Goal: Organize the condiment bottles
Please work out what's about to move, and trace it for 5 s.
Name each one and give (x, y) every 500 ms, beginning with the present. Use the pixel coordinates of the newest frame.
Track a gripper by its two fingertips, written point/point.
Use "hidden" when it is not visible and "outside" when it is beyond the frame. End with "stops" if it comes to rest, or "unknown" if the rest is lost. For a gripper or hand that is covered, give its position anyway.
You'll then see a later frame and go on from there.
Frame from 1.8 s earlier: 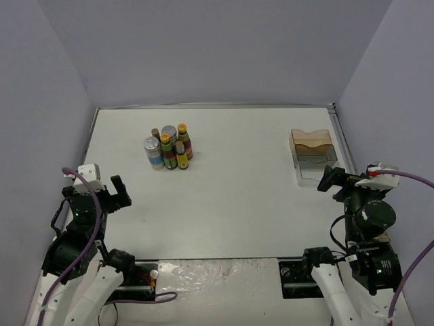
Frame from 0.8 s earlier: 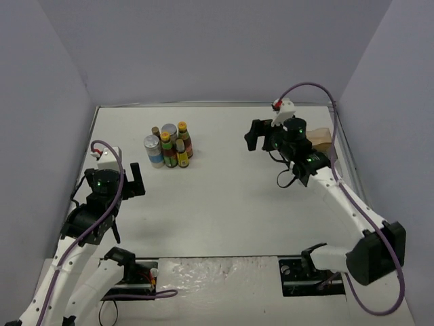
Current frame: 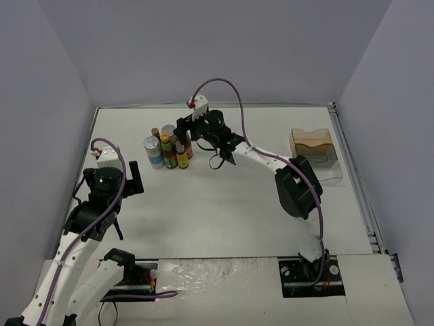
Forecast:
red-label sauce bottle with yellow cap: (185, 141) (185, 141) (191, 141) (209, 140) (237, 137) (283, 128) (326, 122) (325, 126) (325, 129) stops
robot's right gripper: (174, 131)/(188, 121) (170, 127)/(182, 119) (172, 130)/(180, 126) (178, 127)/(183, 124) (239, 109)/(244, 107) (316, 94)/(323, 94) (329, 102)/(335, 103) (328, 108)/(335, 109) (329, 108)/(335, 110) (326, 114)/(333, 116) (325, 104)/(347, 109)

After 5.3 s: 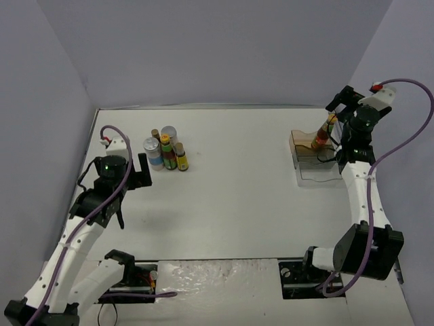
green-label sauce bottle with yellow cap: (168, 151) (168, 151) (168, 151) (168, 151) (167, 154) (167, 164) (189, 172) (222, 163) (231, 162) stops
robot's left gripper: (122, 175)/(148, 172) (148, 141)/(170, 141) (161, 132)/(176, 133) (164, 134)/(177, 135) (166, 138)/(171, 138) (157, 151)/(164, 152) (188, 163)/(194, 165) (226, 149)/(232, 152) (234, 148)/(242, 152) (222, 139)/(245, 149) (159, 162)/(185, 165)
robot's right gripper: (336, 94)/(360, 105) (307, 114)/(330, 123) (296, 121)/(319, 127) (291, 124)/(314, 129) (289, 126)/(313, 130) (288, 126)/(312, 130) (289, 126)/(313, 130) (290, 130)/(315, 132) (288, 132)/(313, 133) (279, 135)/(304, 134) (242, 147)/(263, 139)

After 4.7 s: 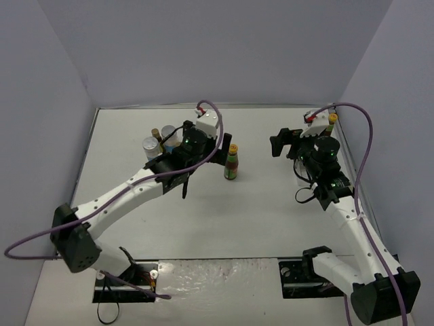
green-label sauce bottle with yellow cap: (231, 162) (231, 162) (231, 162) (231, 162) (246, 161) (301, 133) (308, 125) (308, 126) (306, 131) stops
robot's left gripper: (206, 140)/(230, 148) (138, 174)/(165, 174) (119, 183)/(146, 180) (115, 184)/(143, 181) (114, 184)/(142, 181) (114, 183)/(142, 181) (116, 183)/(144, 180) (119, 183)/(146, 181) stops
robot's right gripper: (270, 137)/(294, 134) (233, 153)/(253, 144) (222, 155)/(238, 146) (225, 151)/(230, 149) (243, 147)/(249, 144) (301, 117)/(308, 117) (309, 110)/(316, 110) (306, 114)/(312, 114) (304, 116)/(311, 117) (303, 114)/(312, 115) (296, 100)/(317, 100)

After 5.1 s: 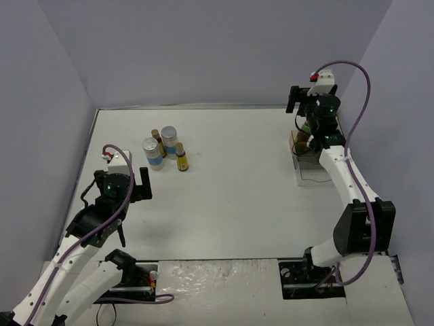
small yellow-label bottle: (182, 157) (182, 157) (182, 157) (195, 155) (246, 149) (297, 143) (325, 142) (329, 144) (329, 146) stops
robot's left gripper: (120, 183)/(147, 181) (118, 183)/(146, 181) (117, 183)/(145, 181) (117, 183)/(144, 181) (117, 183)/(144, 181) (117, 183)/(144, 181) (116, 183)/(143, 180) (114, 183)/(142, 180) (114, 183)/(141, 180) (114, 183)/(141, 180) (127, 165)/(154, 164)
robot's right gripper: (289, 95)/(311, 93) (206, 129)/(225, 118) (167, 154)/(182, 140) (170, 153)/(177, 147) (194, 152)/(199, 149) (279, 126)/(285, 126) (329, 133)/(334, 135) (336, 134)/(341, 136) (333, 137)/(338, 139) (329, 133)/(342, 139) (336, 110)/(355, 121)

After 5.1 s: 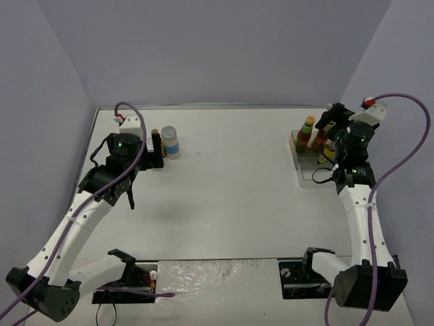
small yellow-label bottle: (159, 143) (159, 143) (159, 143) (159, 143) (159, 143) (158, 142) (140, 139) (120, 150) (146, 172) (197, 174) (217, 166)
robot's left gripper: (132, 154)/(160, 153) (138, 130)/(158, 127) (145, 133)/(161, 131) (148, 135)/(160, 133) (151, 135)/(161, 134) (154, 136)/(159, 136) (139, 132)/(144, 131) (113, 140)/(118, 138) (150, 168)/(156, 169) (205, 163)/(210, 165) (218, 160)/(222, 162)
robot's right gripper: (323, 112)/(343, 122) (295, 141)/(316, 144) (293, 156)/(315, 157) (292, 160)/(314, 161) (292, 161)/(314, 162) (292, 162)/(314, 163) (288, 164)/(310, 163) (286, 164)/(309, 163) (284, 164)/(307, 163) stops

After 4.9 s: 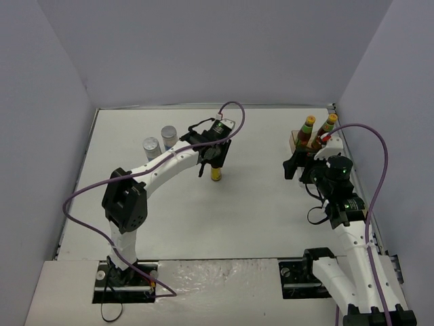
small yellow-label bottle: (216, 166) (218, 166) (218, 166) (218, 166) (218, 166) (219, 167) (243, 164) (296, 153) (311, 147) stops
robot's left gripper: (216, 160)/(221, 162) (213, 158)/(229, 163) (183, 147)/(208, 152) (122, 179)/(149, 176) (112, 188)/(139, 183) stops
robot's right gripper: (283, 163)/(307, 163) (281, 164)/(304, 164) (263, 162)/(284, 158) (216, 174)/(236, 163) (207, 167)/(222, 158) (210, 161)/(215, 159) (230, 162)/(235, 160) (296, 138)/(302, 138) (313, 136)/(319, 137) (311, 135)/(317, 135) (307, 144)/(313, 145)

